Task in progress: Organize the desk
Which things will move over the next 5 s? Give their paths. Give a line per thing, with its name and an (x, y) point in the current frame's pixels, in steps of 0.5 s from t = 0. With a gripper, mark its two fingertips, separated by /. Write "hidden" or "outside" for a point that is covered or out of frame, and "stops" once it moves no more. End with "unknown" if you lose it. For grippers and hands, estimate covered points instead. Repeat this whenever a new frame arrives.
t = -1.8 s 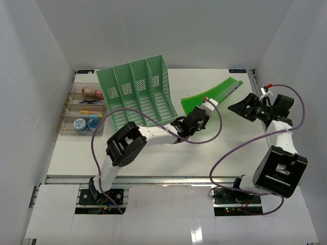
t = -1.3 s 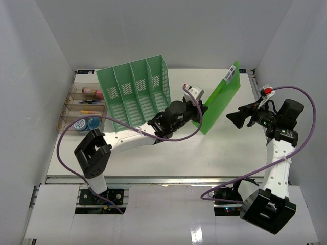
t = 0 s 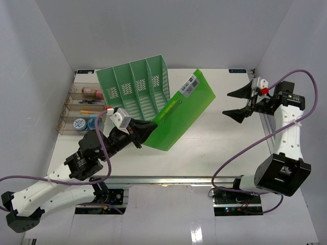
green clip file folder: (180, 112) (178, 124) (176, 128) (176, 125) (175, 119) (170, 108) (162, 76) (162, 70) (176, 76) (185, 82) (183, 87)
robot's left gripper: (156, 122)/(157, 124) (154, 133)/(156, 135) (147, 134)/(148, 136) (144, 131)/(146, 133) (136, 119)/(150, 132) (95, 107)/(110, 120) (72, 105)/(85, 117) (89, 109)/(104, 118) (87, 116)/(100, 124) (94, 118)/(107, 126) (96, 119)/(109, 127)
robot's right gripper: (222, 111)/(227, 94) (202, 113)/(200, 93) (194, 113)/(189, 104) (191, 110)/(191, 110) (191, 109)/(191, 109) (187, 92)/(187, 92) (185, 65)/(185, 65) (179, 50)/(179, 50) (184, 72)/(184, 72) (193, 75)/(193, 75) (187, 77)/(187, 77)

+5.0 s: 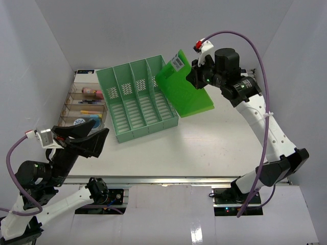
green clip file folder: (183, 87) (180, 77) (178, 77) (178, 85) (175, 87) (170, 88) (168, 90) (168, 92) (169, 92) (168, 87) (166, 85)
robot's left gripper: (95, 119)/(108, 127) (95, 120)/(108, 128) (95, 120)/(108, 128) (96, 121)/(109, 128) (97, 121)/(110, 129) (100, 122)/(112, 129) (101, 123)/(114, 130) (103, 125)/(115, 132) stops
robot's right gripper: (186, 77)/(187, 77) (184, 66)/(184, 66) (182, 67)/(182, 67) (181, 75)/(181, 75) (175, 77)/(176, 77) (166, 80)/(169, 78) (162, 82)/(169, 77) (171, 102)/(178, 97) (178, 98)/(178, 97) (173, 87)/(174, 86) (172, 82)/(172, 82)

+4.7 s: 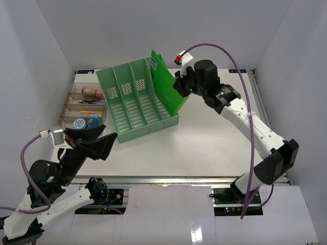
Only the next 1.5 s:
robot's right gripper: (173, 86)/(173, 86) (172, 81)/(172, 81) (165, 87)/(172, 83) (169, 89)/(182, 77)

